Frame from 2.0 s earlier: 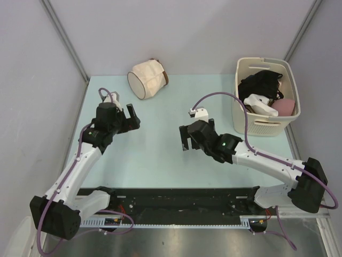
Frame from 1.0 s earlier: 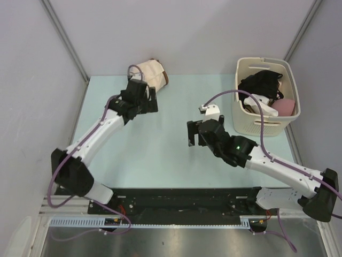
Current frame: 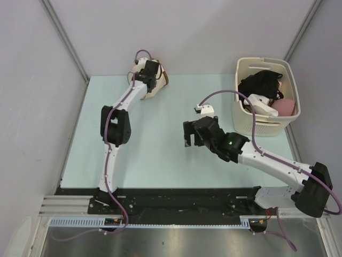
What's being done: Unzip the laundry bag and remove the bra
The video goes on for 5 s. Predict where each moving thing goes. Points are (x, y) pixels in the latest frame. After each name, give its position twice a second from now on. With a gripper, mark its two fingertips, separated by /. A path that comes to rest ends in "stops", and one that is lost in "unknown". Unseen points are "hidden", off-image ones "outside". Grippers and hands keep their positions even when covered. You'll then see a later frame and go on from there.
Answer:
cream laundry bag with brown trim: (148, 80) (157, 93) (169, 111) (175, 119) (175, 120) (174, 124) (176, 128) (183, 123) (162, 125) (172, 132) (176, 134)
robot's left gripper: (143, 88)/(146, 87) (147, 97)/(147, 97) (152, 117)/(166, 118) (157, 118)/(175, 121) (184, 104)/(201, 108) (183, 122)/(185, 123) (175, 128)/(175, 128) (177, 127)/(177, 127) (164, 123)/(164, 123) (164, 127)/(177, 122) (149, 112)/(165, 109)
robot's right gripper: (185, 136)/(204, 132) (193, 131)/(212, 129) (197, 131)/(215, 131) (216, 126)/(236, 130) (235, 130)/(255, 137) (234, 134)/(254, 141) (224, 136)/(244, 139) (202, 136)/(217, 128) (207, 127)/(224, 124) (217, 134)/(235, 134) (200, 132)/(217, 131)

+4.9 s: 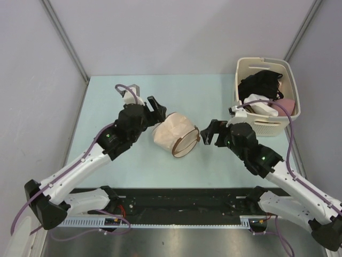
cream laundry bag with brown trim: (176, 134) (176, 135) (174, 135) (172, 135) (178, 131) (181, 134) (181, 140) (182, 140) (183, 141) (184, 142) (190, 146)
robot's left gripper: (150, 112)/(165, 108) (154, 124)/(170, 126) (147, 116)/(163, 118) (141, 115)/(158, 118) (158, 118)/(170, 124) (172, 121)/(177, 127) (181, 126)/(185, 130) (183, 128)/(186, 132) (187, 131)/(187, 131) (183, 128)/(183, 128) (176, 122)/(176, 122)
robot's right gripper: (201, 132)/(219, 131) (192, 128)/(207, 134) (182, 130)/(192, 136) (182, 129)/(182, 129) (190, 123)/(190, 123) (192, 130)/(192, 130) (193, 132)/(193, 132) (194, 131)/(194, 131) (195, 133)/(195, 133) (197, 133)/(197, 133) (202, 136)/(202, 136)

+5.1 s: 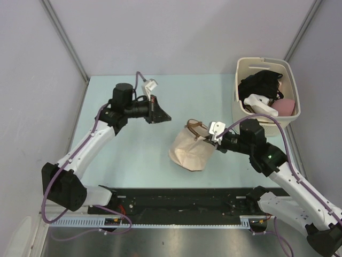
cream laundry bag with brown trim: (191, 147) (190, 149) (184, 154) (183, 153) (184, 151) (185, 151) (186, 154) (186, 154) (185, 149) (185, 147) (184, 140)
robot's left gripper: (171, 118)/(171, 118) (167, 121)/(170, 122) (177, 132)/(178, 139) (180, 134)/(179, 139) (180, 132)/(180, 133) (178, 129)/(178, 129) (171, 117)/(171, 117) (173, 121)/(175, 123) (173, 129)/(176, 138) (175, 142)/(176, 144) (175, 135)/(175, 135)
robot's right gripper: (204, 138)/(204, 138) (203, 142)/(203, 142) (199, 144)/(199, 144) (199, 144)/(199, 144) (199, 142)/(199, 142) (200, 141)/(200, 141) (203, 145)/(203, 145) (201, 145)/(201, 145) (200, 140)/(200, 140) (199, 137)/(199, 137) (197, 142)/(206, 124)

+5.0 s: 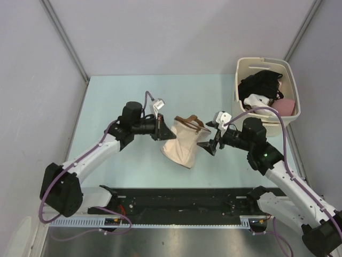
cream laundry bag with brown trim: (185, 141) (173, 129) (168, 131) (166, 131) (162, 134) (178, 142) (181, 148) (181, 148) (181, 148) (181, 148) (185, 153)
robot's left gripper: (176, 136)/(176, 136) (166, 126)/(166, 126) (163, 129)/(163, 129) (161, 129)/(161, 129) (159, 130)/(159, 130) (154, 119)/(164, 126) (166, 130)/(169, 137) (170, 133)/(172, 140) (173, 134)/(174, 136) (174, 133)/(174, 133) (162, 123)/(162, 123)
robot's right gripper: (197, 142)/(205, 125) (183, 138)/(195, 120) (168, 120)/(180, 104) (165, 120)/(174, 106) (167, 118)/(167, 118) (186, 130)/(186, 130) (187, 135)/(187, 135) (187, 135)/(187, 135) (187, 135)/(187, 134) (188, 134)/(188, 134) (194, 138)/(194, 138)

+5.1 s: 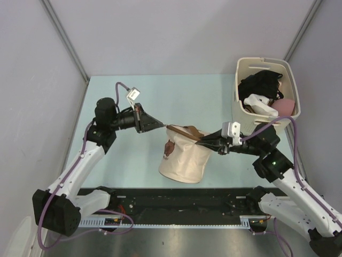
cream laundry bag with brown trim: (186, 154) (187, 157) (185, 148) (189, 156) (188, 148) (189, 147) (189, 146) (185, 129) (171, 134) (168, 135) (179, 137)
robot's left gripper: (162, 124)/(162, 124) (162, 119)/(162, 119) (165, 120)/(175, 129) (165, 125)/(170, 142) (168, 141)/(175, 148) (177, 139)/(179, 141) (180, 141)/(180, 141) (172, 124)/(172, 124) (165, 127)/(165, 127) (164, 129)/(164, 129) (158, 123)/(171, 132)
robot's right gripper: (195, 140)/(195, 140) (192, 144)/(192, 143) (190, 137)/(190, 137) (196, 142)/(196, 141) (196, 133)/(196, 133) (197, 132)/(197, 132) (198, 136)/(202, 125) (196, 134)/(208, 114) (171, 137)/(186, 120) (180, 120)/(180, 120) (197, 118)/(197, 118)

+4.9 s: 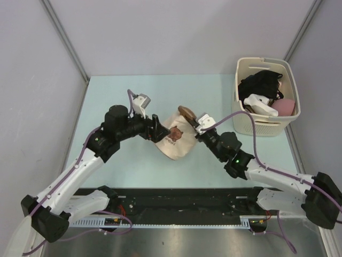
cream laundry bag with brown trim: (177, 134) (183, 142) (183, 145) (184, 145) (185, 145) (185, 144) (185, 143) (190, 156) (188, 153) (187, 147) (185, 160)
robot's left gripper: (157, 124)/(170, 131) (168, 123)/(177, 132) (180, 124)/(185, 132) (185, 128)/(188, 133) (185, 131)/(189, 136) (187, 131)/(189, 133) (187, 129)/(187, 129) (170, 116)/(170, 116) (172, 120)/(173, 121) (180, 130)/(186, 136) (174, 123)/(182, 134)
robot's right gripper: (191, 118)/(191, 118) (197, 123)/(197, 123) (195, 129)/(195, 128) (195, 129)/(195, 129) (195, 128)/(195, 128) (195, 128)/(196, 128) (196, 128)/(196, 128) (200, 139)/(200, 139) (202, 130)/(202, 130) (199, 128)/(199, 128) (194, 138)/(194, 138)

